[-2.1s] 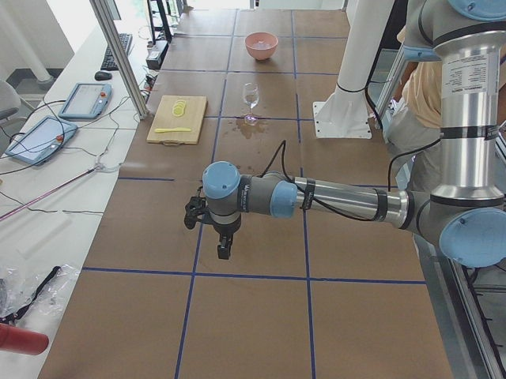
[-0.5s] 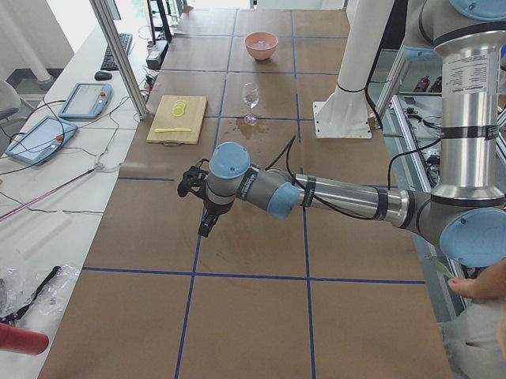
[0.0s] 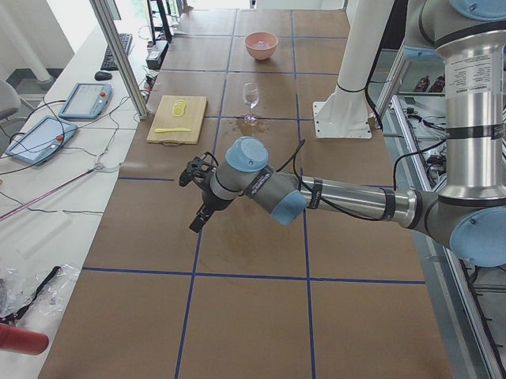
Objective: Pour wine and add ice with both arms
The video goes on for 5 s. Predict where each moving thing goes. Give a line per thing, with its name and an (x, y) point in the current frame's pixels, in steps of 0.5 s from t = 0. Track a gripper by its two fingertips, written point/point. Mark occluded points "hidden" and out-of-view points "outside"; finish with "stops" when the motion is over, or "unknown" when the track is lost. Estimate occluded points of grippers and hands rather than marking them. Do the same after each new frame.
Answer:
robot's left gripper: (194, 228)/(209, 206) (213, 224)/(227, 202) (223, 214)/(233, 193) (237, 197)/(243, 176) (239, 187)/(244, 167) (247, 180)/(252, 162) (257, 182)/(262, 166) (267, 187)/(271, 169) (271, 196)/(272, 178) (267, 199)/(268, 181) (263, 200)/(264, 183)

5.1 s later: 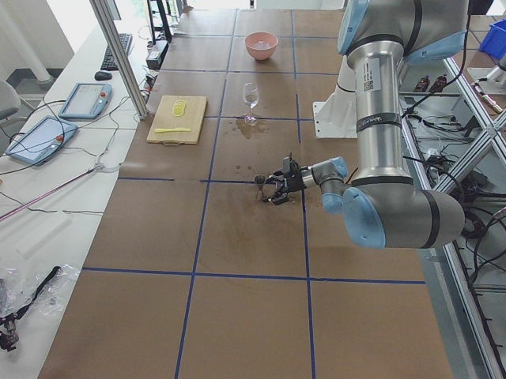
steel jigger: (259, 187) (259, 187) (259, 187) (259, 187) (259, 187) (259, 186) (258, 182) (258, 168) (257, 152) (255, 127) (253, 111)
robot's left gripper: (263, 200)/(264, 183) (262, 201)/(263, 184) (262, 199)/(263, 184) (260, 197)/(261, 186) (258, 197)/(259, 186) (257, 194)/(257, 186) (256, 190)/(256, 186) (253, 180)/(253, 177) (254, 158)/(255, 154) (251, 132)/(252, 129) (250, 111)/(252, 109)

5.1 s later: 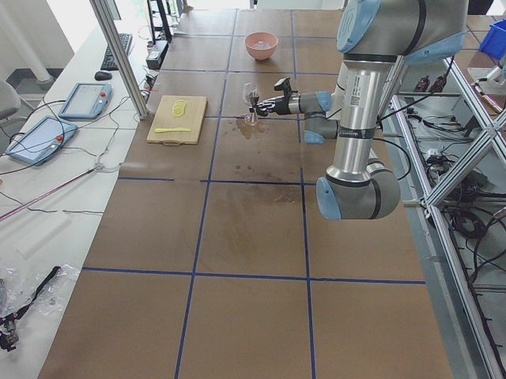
steel jigger: (253, 109) (251, 97) (249, 91) (246, 87) (244, 85) (243, 86) (241, 87) stops
robot's left gripper: (250, 110)/(252, 108) (246, 97)/(248, 96) (244, 94)/(246, 93) (242, 89)/(245, 90) (239, 87)/(242, 89) (239, 87)/(241, 90) (238, 87)/(241, 90) stops

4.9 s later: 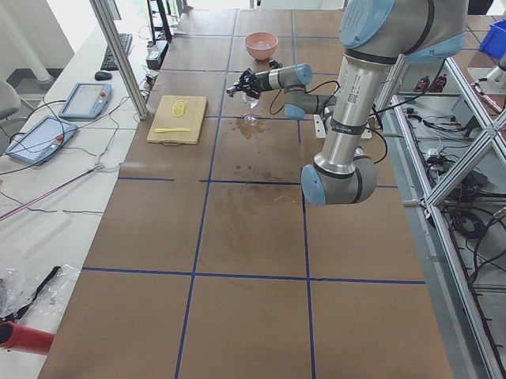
steel jigger: (240, 88) (237, 91) (234, 97) (239, 127) (244, 157) (248, 178) (251, 179) (254, 181) (257, 183) stops
robot's left gripper: (235, 86)/(237, 90) (232, 82)/(235, 85) (229, 98)/(232, 99) (231, 128)/(234, 127) (235, 167)/(237, 164) (248, 183)/(250, 180) (252, 186)/(254, 182) (253, 186)/(255, 183) (254, 186)/(256, 183) (253, 192)/(261, 178) (263, 197)/(274, 182)

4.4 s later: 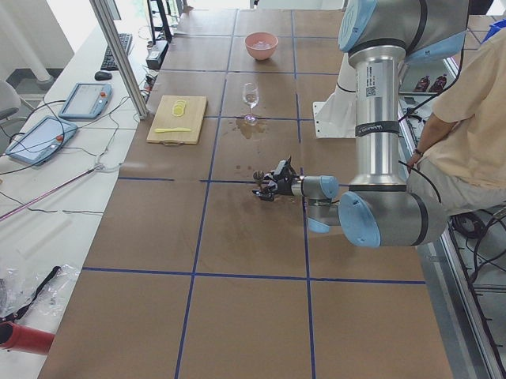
robot's left gripper: (253, 191)/(260, 178) (261, 196)/(271, 180) (273, 204)/(285, 189) (271, 214)/(283, 197) (250, 216)/(261, 197) (207, 194)/(220, 178) (191, 182)/(205, 167) stops
robot's right gripper: (256, 7)/(257, 3) (256, 7)/(257, 3) (256, 6)/(257, 2) (256, 8)/(258, 4) (257, 11)/(258, 7) (258, 20)/(260, 16) (259, 32)/(261, 27) (258, 43)/(261, 36) (258, 48)/(261, 42) (259, 48)/(260, 46) (252, 37)/(253, 36)

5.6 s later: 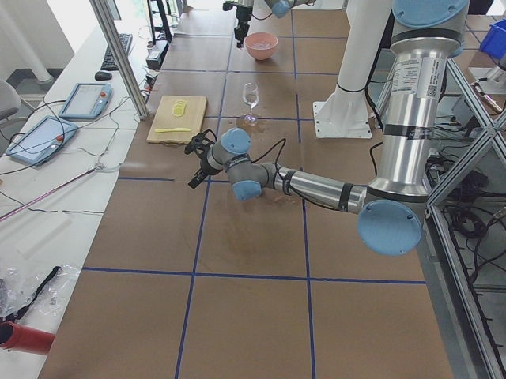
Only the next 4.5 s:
ice cube: (240, 47) (244, 58) (248, 68) (252, 79) (252, 87) (251, 96) stops
robot's left gripper: (192, 184)/(206, 169) (200, 192)/(212, 174) (204, 195)/(213, 175) (207, 200)/(216, 179) (208, 201)/(216, 180) (207, 201)/(215, 180) (205, 200)/(213, 179) (198, 213)/(209, 194) (180, 244)/(195, 223) (185, 248)/(197, 220)
robot's right gripper: (239, 49)/(241, 48) (246, 64)/(247, 63) (246, 72)/(247, 71) (252, 80)/(253, 79) (253, 82)/(254, 81) (250, 82)/(251, 81) (247, 83)/(251, 79) (237, 63)/(240, 58) (227, 33)/(227, 26) (232, 9)/(229, 1)

